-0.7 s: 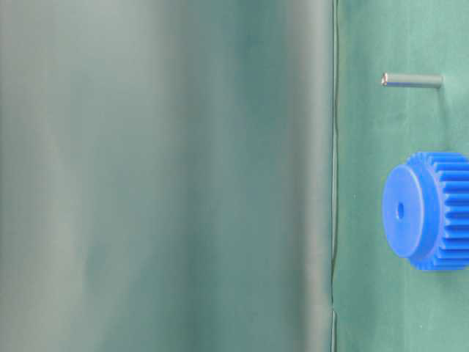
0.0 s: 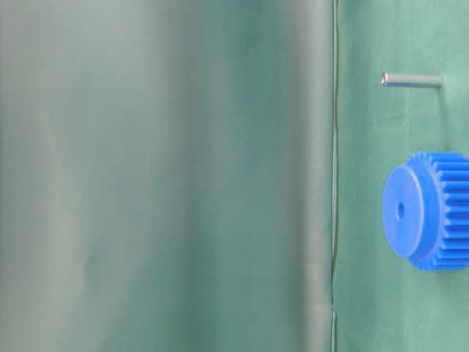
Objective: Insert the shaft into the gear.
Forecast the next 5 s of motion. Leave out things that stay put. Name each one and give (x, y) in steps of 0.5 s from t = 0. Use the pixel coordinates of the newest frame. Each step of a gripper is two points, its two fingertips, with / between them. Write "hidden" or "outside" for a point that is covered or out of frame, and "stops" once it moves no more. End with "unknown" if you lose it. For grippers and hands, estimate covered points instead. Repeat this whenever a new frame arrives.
silver metal shaft: (412, 81) (412, 81) (412, 81) (412, 81) (375, 84) (316, 90) (310, 133) (332, 191) (362, 215) (417, 212) (418, 213)
black robot gripper: outside outside (391, 81)/(362, 83) (390, 81)/(376, 84) (353, 85)/(345, 88) (294, 89)/(287, 93) (286, 133)/(280, 137) (308, 190)/(301, 194) (337, 215)/(330, 218) (400, 213)/(394, 215) (401, 217)/(391, 217)

